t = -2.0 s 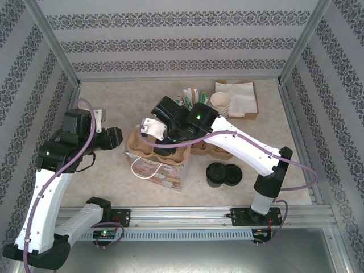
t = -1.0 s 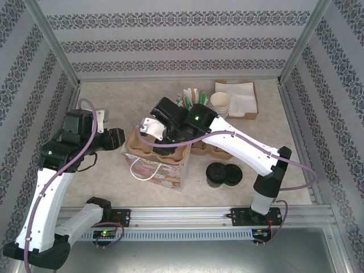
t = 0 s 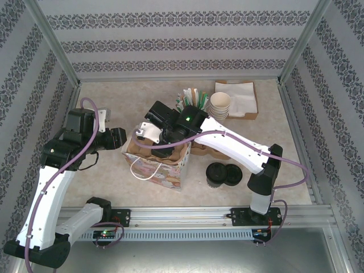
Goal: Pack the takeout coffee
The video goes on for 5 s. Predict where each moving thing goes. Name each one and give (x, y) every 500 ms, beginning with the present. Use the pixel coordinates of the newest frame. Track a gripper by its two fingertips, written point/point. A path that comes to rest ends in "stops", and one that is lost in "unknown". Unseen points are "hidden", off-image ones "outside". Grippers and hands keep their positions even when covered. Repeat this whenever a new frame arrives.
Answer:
brown pulp cup carrier: (158, 148) (155, 147) (152, 145) (152, 144) (154, 148) (155, 150) (156, 151) (156, 153) (156, 155) stops
robot's right gripper: (156, 152)/(158, 146) (154, 149)/(156, 143) (151, 147)/(153, 140) (149, 145)/(152, 139) (152, 151)/(154, 145) (152, 150)/(154, 145) (153, 153)/(155, 148) (153, 155)/(155, 150) (153, 157)/(156, 152) (154, 159)/(156, 154) (154, 162)/(156, 157)

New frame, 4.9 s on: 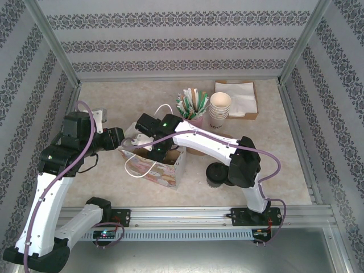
robot's left gripper: (112, 134)/(122, 133) (112, 135)/(122, 134) (113, 137)/(123, 136) (115, 138)/(124, 137) (116, 139)/(125, 137) stops
robot's right gripper: (154, 162)/(156, 157) (154, 163)/(157, 159) (156, 165)/(158, 160) (158, 166)/(159, 162) (159, 169)/(160, 164) (159, 170)/(161, 166) (159, 172)/(161, 168) (160, 173)/(162, 168) (159, 175)/(162, 167) (154, 176)/(158, 164) (148, 169)/(153, 156)

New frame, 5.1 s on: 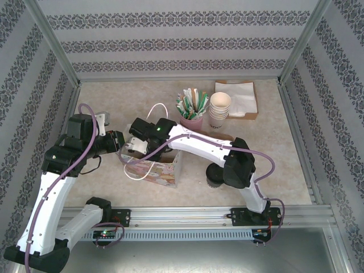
patterned paper bag: (151, 155) (150, 155) (150, 155) (150, 154) (152, 154) (154, 154) (158, 154) (160, 154) (159, 155) (161, 154) (163, 153)
brown pulp cup carrier: (154, 163) (153, 163) (153, 163) (153, 163) (154, 162) (156, 162) (160, 162) (162, 163) (161, 163) (162, 162) (163, 160)
robot's left gripper: (119, 138)/(123, 138) (119, 133)/(123, 132) (117, 135)/(124, 134) (119, 137)/(125, 136) (126, 139)/(127, 138) (129, 140)/(129, 140) (137, 139)/(137, 139) (135, 137)/(135, 137) (135, 136)/(136, 136) (141, 132)/(141, 132) (145, 129)/(145, 129)
robot's right gripper: (148, 167)/(153, 154) (144, 162)/(150, 149) (141, 151)/(148, 137) (153, 132)/(164, 119) (196, 121)/(219, 113) (235, 118)/(255, 128) (229, 134)/(249, 142) (211, 159)/(232, 157) (214, 178)/(233, 173) (211, 177)/(228, 171) (210, 176)/(227, 170)

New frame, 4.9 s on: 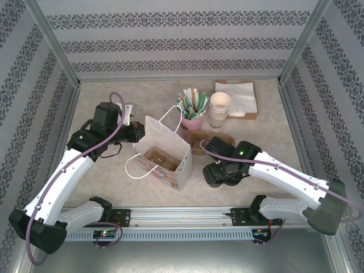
coffee cup with black lid: (216, 175) (216, 175) (216, 175) (216, 175) (218, 166) (221, 152) (224, 129) (204, 122) (183, 130) (169, 144) (173, 155)
robot's left gripper: (145, 130)/(145, 130) (148, 126)/(148, 126) (147, 125)/(149, 125) (145, 125)/(149, 125) (137, 122)/(148, 123) (125, 117)/(137, 117) (127, 118)/(139, 118) (131, 123)/(142, 122) (138, 128)/(147, 127) stops
robot's right gripper: (210, 176)/(228, 170) (209, 176)/(226, 170) (209, 176)/(226, 169) (209, 175)/(224, 169) (209, 171)/(224, 166) (216, 156)/(232, 151) (226, 133)/(243, 128) (202, 126)/(218, 117) (184, 135)/(198, 124) (165, 146)/(178, 135) (167, 154)/(179, 143)

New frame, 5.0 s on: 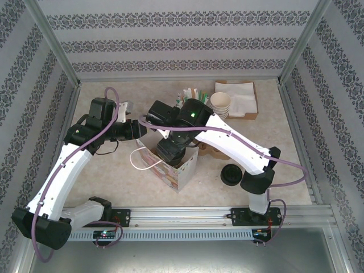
coffee cup with black lid: (173, 155) (175, 159) (175, 161) (175, 162) (175, 163) stops
robot's right gripper: (167, 154)/(179, 143) (168, 158)/(180, 147) (168, 160)/(180, 150) (169, 162)/(181, 152) (169, 165)/(180, 155) (169, 166)/(181, 156) (169, 165)/(181, 156) (170, 166)/(181, 157) (170, 168)/(181, 159) stops

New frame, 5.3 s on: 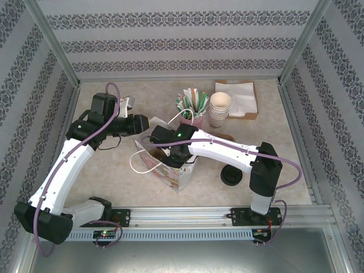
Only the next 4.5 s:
robot's left gripper: (143, 126)/(150, 124) (144, 127)/(150, 125) (145, 128)/(151, 126) (145, 129)/(151, 127) (145, 129)/(151, 128) (145, 130)/(151, 128) (145, 130)/(151, 129) (143, 132)/(150, 130) stops
robot's right gripper: (171, 170)/(182, 161) (170, 171)/(181, 163) (171, 172)/(181, 163) (170, 173)/(181, 164) (168, 172)/(178, 163) (162, 166)/(173, 158) (163, 166)/(174, 157) (166, 167)/(177, 158) (169, 171)/(183, 161) (172, 170)/(185, 162)

